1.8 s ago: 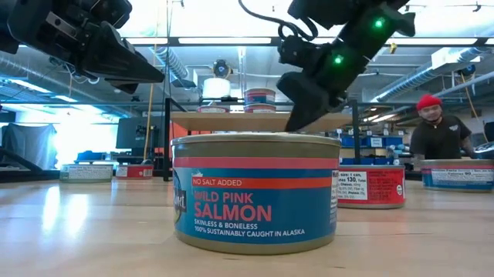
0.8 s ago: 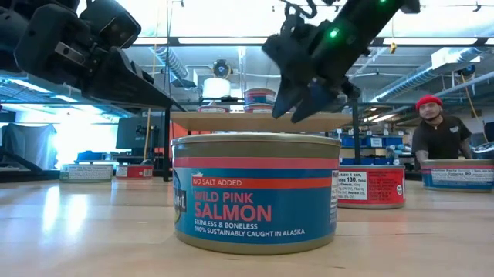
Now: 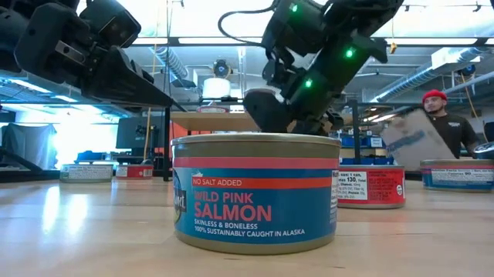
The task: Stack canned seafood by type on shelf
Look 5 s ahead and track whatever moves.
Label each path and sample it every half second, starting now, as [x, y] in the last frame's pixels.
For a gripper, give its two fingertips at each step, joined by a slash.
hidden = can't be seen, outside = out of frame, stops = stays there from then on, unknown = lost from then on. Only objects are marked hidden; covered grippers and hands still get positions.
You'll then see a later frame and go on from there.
green-labelled seafood can: hidden hidden hidden [296, 112] [305, 60] [322, 72] [308, 92] [311, 96] [309, 99] [308, 101] [307, 104]
robot's right gripper: [260, 153]/[284, 151] [278, 153]/[294, 150] [288, 154]/[297, 151] [288, 141]/[293, 139] [309, 55]/[309, 46] [329, 78]/[328, 68] [309, 95]/[308, 86] [312, 100]/[310, 92] [308, 104]/[307, 93] [306, 108]/[306, 96] [303, 108]/[304, 96]

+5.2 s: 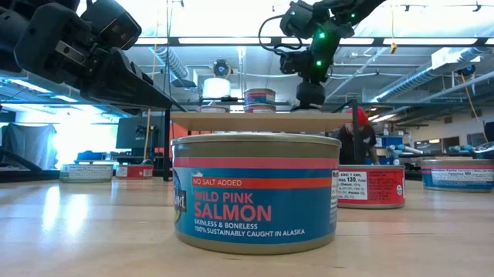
red-labelled seafood can: [367, 187] [367, 187] [367, 187] [367, 187] [367, 187] [367, 187] [363, 187] [344, 186] hidden hidden hidden
robot's left gripper: [170, 104]/[169, 104] [169, 104]/[169, 104] [170, 104]/[169, 103] [171, 101]/[170, 101] [174, 100]/[174, 100] [174, 100]/[174, 100] [179, 86]/[179, 85] [188, 98]/[187, 97] [204, 74]/[204, 74] [228, 106]/[226, 106] [246, 148]/[239, 154]
robot's right gripper: [302, 108]/[303, 97] [303, 109]/[305, 99] [299, 107]/[304, 99] [287, 87]/[293, 79] [295, 79]/[296, 77] [344, 85]/[344, 85] [426, 166]/[426, 166] [367, 191]/[366, 191] [319, 172]/[319, 172] [364, 175]/[364, 174] [386, 176]/[386, 176]

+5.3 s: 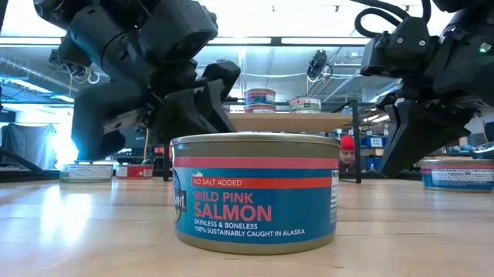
robot's left gripper: [243, 152]/[236, 158] [244, 151]/[237, 157] [243, 151]/[234, 158] [244, 171]/[236, 178] [244, 173]/[244, 173] [244, 130]/[244, 130] [236, 121]/[236, 121] [241, 167]/[227, 175] [232, 172]/[232, 172] [244, 126]/[244, 126] [258, 107]/[258, 107]
robot's right gripper: [386, 176]/[386, 176] [382, 173]/[381, 173] [347, 124]/[347, 124] [344, 120]/[344, 120] [344, 120]/[344, 120] [345, 119]/[345, 119] [350, 117]/[350, 117] [349, 115]/[349, 115] [349, 115]/[349, 115] [349, 115]/[349, 115] [350, 111]/[349, 111]

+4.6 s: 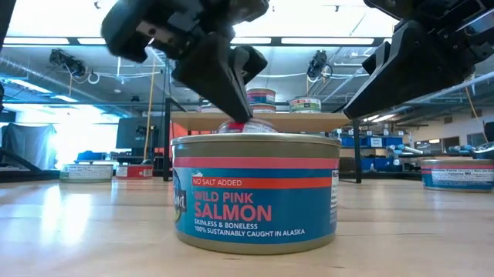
red-labelled seafood can: [247, 143] [257, 137] [262, 147] [269, 151] [283, 152] [288, 152] [280, 152] [275, 152] [275, 152] [275, 152] [267, 139]
robot's left gripper: [247, 119]/[246, 119] [264, 102]/[264, 102] [268, 113]/[268, 113] [271, 97]/[271, 97] [256, 90]/[256, 90] [212, 60]/[212, 60] [184, 69]/[184, 69] [184, 70]/[184, 70] [184, 70]/[183, 70] [182, 71]/[182, 71] [178, 71]/[178, 71]
robot's right gripper: [349, 115]/[349, 115] [351, 111]/[350, 111] [354, 109]/[354, 109] [353, 104]/[353, 105] [345, 90]/[344, 91] [302, 73]/[302, 85] [281, 73]/[280, 89] [282, 110]/[279, 115] [275, 95]/[289, 113] [286, 125]/[295, 130] [279, 125]/[277, 124]

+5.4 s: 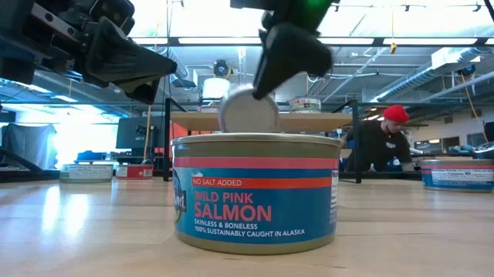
red-labelled seafood can: [249, 115] [218, 83] [197, 103] [197, 103] [197, 103] [197, 103] [198, 104] [201, 105] stops
robot's left gripper: [173, 65]/[173, 65] [173, 65]/[173, 65] [174, 60]/[174, 60] [191, 78]/[190, 78] [190, 59]/[192, 69] [184, 74]/[186, 98] [186, 96]/[185, 121] [191, 99]/[189, 123] [194, 97]/[194, 109] [214, 77]/[214, 79] [204, 83]/[204, 83]
robot's right gripper: [257, 97]/[257, 89] [222, 76]/[223, 66] [218, 71]/[219, 67] [228, 50]/[228, 50] [269, 82]/[269, 82] [276, 89]/[276, 89] [275, 87]/[275, 87] stops

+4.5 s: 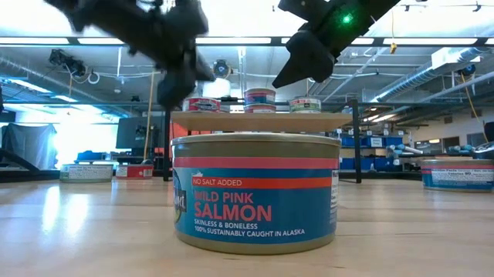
robot's left gripper: [214, 77]/[214, 79] [204, 83]/[204, 83] [201, 96]/[201, 96] [197, 101]/[197, 101] [201, 101]/[201, 101] [201, 104]/[201, 104] [200, 98]/[200, 98] [194, 78]/[194, 78] [186, 87]/[186, 87] [186, 96]/[186, 96] [186, 96]/[186, 96]
robot's right gripper: [275, 86]/[275, 86] [274, 84]/[274, 84] [237, 98]/[240, 96] [223, 86]/[229, 81] [223, 90]/[227, 79] [206, 115]/[209, 93] [199, 104]/[202, 89] [200, 93]/[200, 92] [202, 90]/[204, 84] [194, 95]/[196, 91] [200, 97]/[202, 87]

